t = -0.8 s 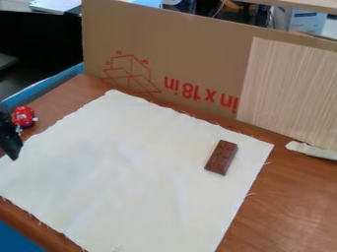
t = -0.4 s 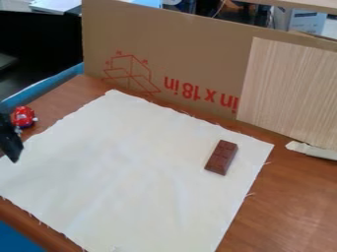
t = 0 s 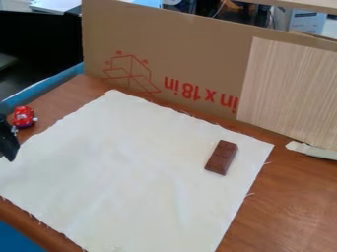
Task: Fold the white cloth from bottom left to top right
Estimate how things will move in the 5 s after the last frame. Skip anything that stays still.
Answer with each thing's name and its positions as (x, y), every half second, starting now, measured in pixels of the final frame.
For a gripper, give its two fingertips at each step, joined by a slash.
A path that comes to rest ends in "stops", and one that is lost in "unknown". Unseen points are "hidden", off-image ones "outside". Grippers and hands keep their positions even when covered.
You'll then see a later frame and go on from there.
white cloth: (132, 176) (132, 176) (132, 176) (132, 176) (132, 176) (130, 174) (134, 171) (156, 183) (178, 191) (197, 192) (201, 194)
black robot gripper: (0, 168)/(12, 160) (0, 170)/(2, 161) (0, 176)/(4, 167) (0, 180)/(7, 171) (0, 178)/(0, 175) (0, 167)/(0, 164) (13, 144)/(24, 141) (75, 154)/(87, 152) (153, 153)/(166, 152) (239, 146)/(252, 144) (249, 169)/(262, 168)

